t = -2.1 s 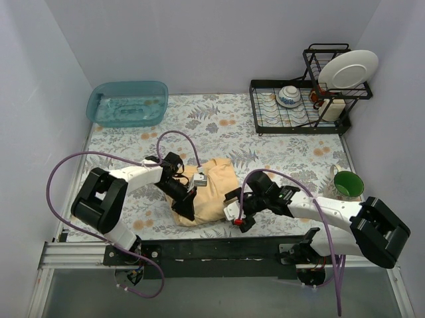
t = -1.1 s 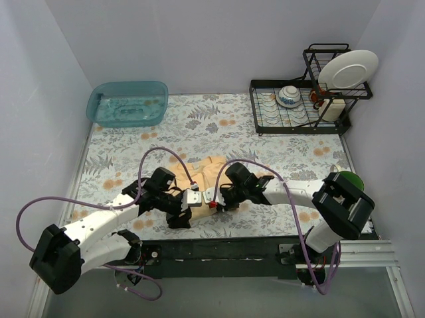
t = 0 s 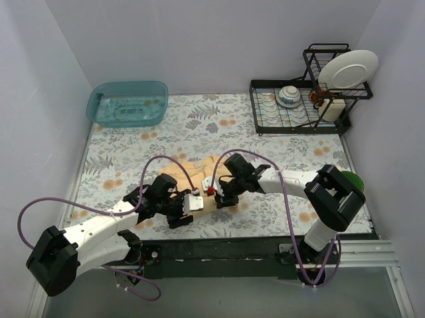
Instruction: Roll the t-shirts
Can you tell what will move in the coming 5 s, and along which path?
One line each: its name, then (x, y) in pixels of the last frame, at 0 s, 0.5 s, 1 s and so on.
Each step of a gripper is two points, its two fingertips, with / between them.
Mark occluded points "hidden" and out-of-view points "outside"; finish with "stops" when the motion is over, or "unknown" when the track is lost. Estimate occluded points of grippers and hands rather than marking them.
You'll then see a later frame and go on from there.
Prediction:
pale yellow t-shirt: (201, 187) (204, 189) (208, 193) (208, 200) (208, 199) (210, 194) (211, 193) (213, 192) stops
robot's left gripper: (188, 209)/(189, 224) (193, 209)/(193, 211) (196, 210)/(196, 212) (192, 218)/(192, 220) (187, 213)/(187, 214) (177, 188)/(180, 200) (190, 201)/(192, 217) (192, 205)/(194, 221) (195, 205)/(195, 210) (198, 204)/(199, 208) (198, 210)/(199, 212)
robot's right gripper: (217, 206)/(216, 202) (221, 202)/(220, 197) (231, 205)/(229, 201) (226, 210)/(225, 207) (222, 208)/(221, 207) (227, 201)/(227, 201) (226, 201)/(227, 201) (226, 201)/(227, 201) (226, 201)/(226, 201) (237, 177)/(239, 169) (241, 213)/(234, 191)

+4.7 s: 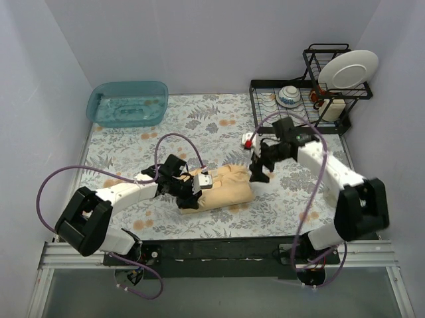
pale yellow t-shirt: (218, 190) (214, 196) (211, 199) (211, 199) (213, 198) (215, 200) (220, 200) (220, 197) (223, 196) (224, 194) (224, 191)
robot's left gripper: (198, 205)/(198, 208) (197, 211)/(198, 214) (196, 212)/(196, 214) (189, 182)/(195, 203) (191, 202)/(192, 225) (194, 207)/(194, 211) (200, 204)/(200, 207) (195, 190)/(197, 193) (205, 187)/(204, 207) (221, 196)/(219, 216) (227, 191)/(227, 210)
robot's right gripper: (249, 180)/(251, 161) (235, 212)/(227, 190) (232, 211)/(228, 203) (227, 207)/(227, 205) (228, 207)/(227, 205) (229, 207)/(229, 204) (238, 206)/(237, 204) (238, 201)/(238, 200) (238, 199)/(238, 200) (238, 197)/(238, 197) (238, 195)/(238, 195)

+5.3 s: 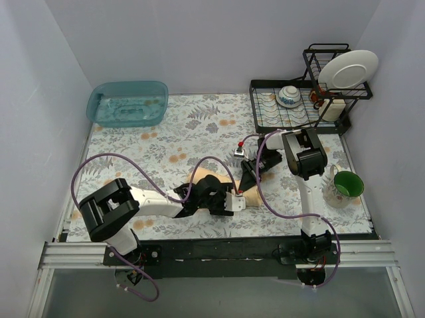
pale yellow t-shirt: (225, 189) (229, 190) (228, 193) (226, 191) (225, 190) (225, 188) (226, 179) (231, 177) (237, 176) (241, 176) (242, 177)
robot's left gripper: (228, 191)/(228, 206) (229, 197)/(228, 211) (225, 204)/(226, 217) (225, 206)/(226, 216) (225, 206)/(227, 215) (225, 205)/(227, 212) (206, 178)/(211, 194) (221, 173)/(222, 195) (233, 173)/(230, 192) (239, 171)/(234, 188) (244, 168)/(237, 185)
robot's right gripper: (238, 195)/(238, 195) (254, 183)/(255, 185) (264, 190)/(268, 166) (251, 215)/(247, 191) (250, 215)/(246, 193) (249, 208)/(247, 192) (247, 193)/(247, 189) (250, 191)/(250, 187) (251, 191)/(251, 189) (253, 194)/(253, 192) (254, 195)/(254, 193)

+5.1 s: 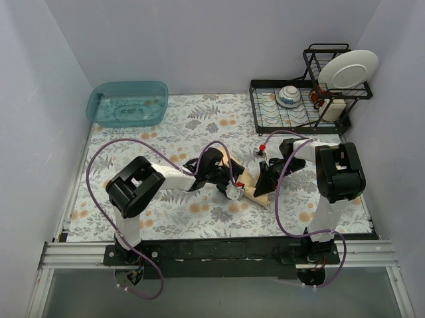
pale yellow t-shirt: (242, 177) (249, 177) (224, 161) (188, 119) (151, 88) (134, 88) (129, 97) (125, 107) (126, 111) (131, 120) (133, 132)
translucent blue plastic bin: (127, 104) (127, 104) (127, 104) (123, 104) (120, 104) (121, 106) (123, 108) (125, 111) (125, 114) (126, 119) (128, 130)
robot's left gripper: (245, 169)/(238, 185) (251, 172)/(244, 181) (233, 166)/(230, 174) (184, 114)/(186, 122) (145, 74)/(148, 81) (113, 84)/(117, 91) (128, 114)/(130, 121) (126, 108)/(128, 116) (120, 84)/(123, 91) (134, 114)/(135, 121) (136, 125)/(137, 132)
robot's right gripper: (254, 195)/(254, 193) (257, 197)/(257, 190) (272, 172)/(278, 157) (273, 172)/(283, 159) (276, 176)/(287, 165) (279, 184)/(290, 174) (281, 189)/(293, 179) (281, 189)/(293, 179) (282, 189)/(293, 178) (282, 190)/(293, 179) (277, 176)/(287, 165)

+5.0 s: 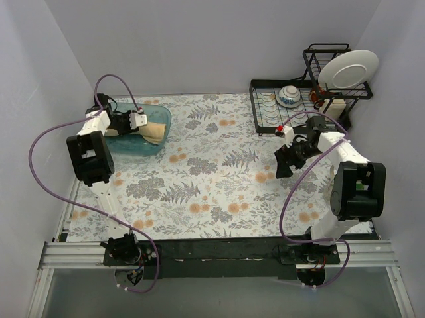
pale yellow t-shirt: (133, 131) (132, 143) (133, 154) (133, 151) (133, 142) (138, 154) (138, 164) (136, 171) (130, 177) stops
translucent blue plastic bin: (128, 129) (130, 134) (134, 141) (138, 149) (138, 150) (138, 150) (140, 153) (144, 158) (138, 166) stops
robot's left gripper: (136, 124)/(137, 131) (131, 125)/(132, 132) (135, 155)/(135, 162) (135, 157)/(134, 164) (133, 124)/(134, 132) (140, 140)/(141, 148) (141, 161)/(141, 169) (140, 167)/(137, 175) (137, 167)/(128, 189) (117, 116)/(126, 138) (105, 144)/(126, 158)
robot's right gripper: (277, 176)/(287, 165) (276, 179)/(287, 168) (276, 178)/(286, 168) (276, 178)/(286, 167) (276, 178)/(286, 167) (276, 178)/(287, 167) (275, 179)/(286, 169) (276, 179)/(286, 169) (274, 168)/(285, 158) (273, 167)/(283, 157) (268, 166)/(277, 160)

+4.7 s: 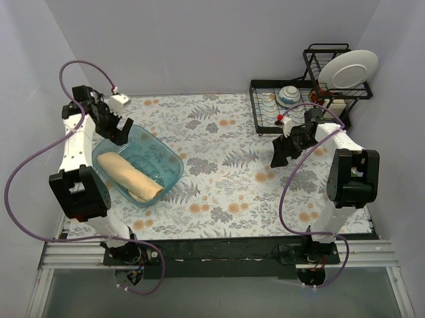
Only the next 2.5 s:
pale yellow t-shirt: (130, 177) (130, 177) (130, 177) (123, 162) (123, 127) (123, 114)
translucent blue plastic bin: (138, 166) (138, 166) (138, 166) (124, 149) (122, 112) (124, 103)
robot's left gripper: (109, 129)/(128, 141) (109, 158)/(121, 180) (123, 179)/(118, 197) (126, 180)/(125, 182) (130, 140)/(130, 142) (132, 120)/(133, 141)
robot's right gripper: (271, 166)/(281, 157) (264, 166)/(272, 160) (266, 167)/(276, 160) (268, 170)/(280, 162) (270, 171)/(282, 164) (271, 168)/(285, 162)

